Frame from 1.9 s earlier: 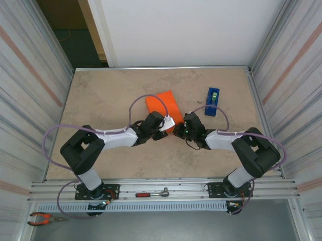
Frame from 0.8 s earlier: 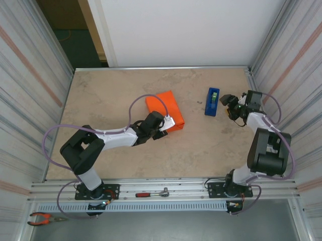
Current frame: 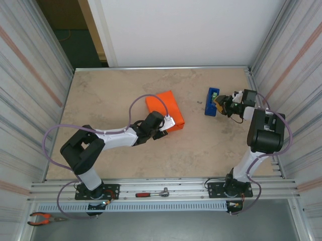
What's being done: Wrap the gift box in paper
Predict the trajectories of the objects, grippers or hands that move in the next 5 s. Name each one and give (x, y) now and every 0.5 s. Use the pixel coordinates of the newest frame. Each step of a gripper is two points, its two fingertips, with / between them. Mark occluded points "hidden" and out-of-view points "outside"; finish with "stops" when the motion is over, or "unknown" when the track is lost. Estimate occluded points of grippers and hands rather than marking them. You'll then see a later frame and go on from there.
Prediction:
piece of clear tape: (212, 107) (212, 107) (212, 107) (212, 107) (213, 105) (212, 111) (210, 116) (206, 118) (199, 120) (187, 128) (179, 132)
robot's right gripper: (214, 100)/(216, 105) (213, 101)/(214, 104) (214, 102)/(214, 104) (214, 103)/(214, 103) (215, 98)/(215, 98) (213, 109)/(213, 109) (212, 114)/(212, 114) (206, 116)/(206, 116) (204, 111)/(204, 111) (185, 127)/(185, 127) (178, 129)/(178, 129)

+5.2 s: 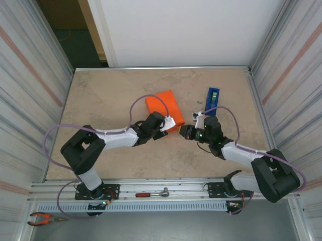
piece of clear tape: (178, 132) (176, 131) (174, 131) (173, 131) stops
robot's right gripper: (178, 128)/(178, 128) (176, 125)/(176, 125) (174, 125)/(174, 125) (172, 127)/(172, 127) (171, 126)/(171, 126) (172, 125)/(172, 125) stops

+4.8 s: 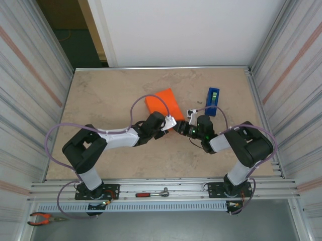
robot's right gripper: (171, 123)/(173, 124) (171, 123)/(173, 123) (171, 123)/(173, 124) (178, 125)/(181, 126) (174, 128)/(174, 128) (171, 127)/(171, 127) stops

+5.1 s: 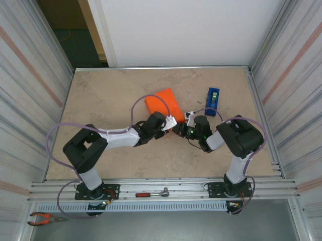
robot's left gripper: (162, 119)/(166, 127) (161, 119)/(166, 127) (161, 118)/(167, 127) (144, 103)/(154, 111) (142, 103)/(153, 110) (142, 103)/(153, 110) (141, 104)/(152, 110) (159, 112)/(159, 112) (163, 124)/(163, 124) (163, 127)/(163, 127) (161, 128)/(161, 128)
robot's right gripper: (171, 126)/(171, 126) (178, 122)/(178, 122) (178, 120)/(178, 120) (167, 118)/(167, 118) (166, 118)/(166, 118) (167, 118)/(167, 118) (173, 115)/(173, 115) (181, 110)/(181, 110) (185, 107)/(185, 107) stops

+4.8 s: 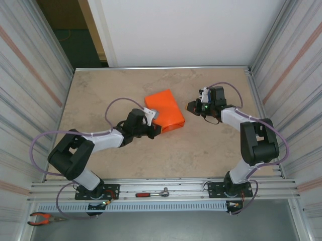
box wrapped in orange paper: (165, 111) (164, 111) (164, 110) (164, 114) (163, 118) (163, 119) (164, 120) (166, 123) (167, 117) stops
piece of clear tape: (171, 128) (170, 127) (170, 127) (165, 131) (163, 136) (163, 137) (163, 137) (164, 139) hidden hidden hidden
robot's left gripper: (162, 128)/(162, 128) (156, 124)/(158, 125) (138, 105)/(145, 105) (148, 109)/(155, 108) (144, 115)/(151, 113) (145, 99)/(154, 97) (152, 106)/(160, 102) (161, 105)/(161, 105) (159, 96)/(159, 96) (157, 98)/(157, 98) (159, 100)/(159, 101)
robot's right gripper: (186, 107)/(186, 107) (186, 107)/(186, 107) (185, 107)/(187, 108) (179, 116)/(181, 117) (185, 118)/(192, 122) (185, 111)/(195, 117) (180, 109)/(190, 115) (184, 110)/(193, 116) (185, 106)/(194, 112) (180, 101)/(190, 104) (175, 103)/(186, 106)

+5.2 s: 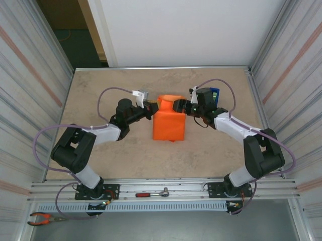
box wrapped in orange paper: (170, 118) (171, 121) (169, 125) (170, 112) (169, 113) (173, 119) (175, 124) (175, 124) (177, 123) (179, 120) (178, 119)
robot's left gripper: (160, 103)/(160, 103) (158, 104)/(162, 106) (144, 97)/(155, 100) (141, 96)/(153, 98) (148, 105)/(161, 107) (154, 104)/(168, 106) (155, 110)/(169, 115) (153, 112)/(168, 116) (153, 111)/(168, 116) (154, 106)/(169, 110) (140, 105)/(155, 108)
robot's right gripper: (174, 105)/(185, 107) (176, 108)/(183, 109) (176, 107)/(177, 107) (177, 93)/(177, 93) (184, 97)/(184, 97) (187, 104)/(187, 104) (192, 101)/(203, 106) (183, 107)/(196, 108) (182, 116)/(194, 117) (185, 115)/(194, 118) (185, 111)/(193, 114)

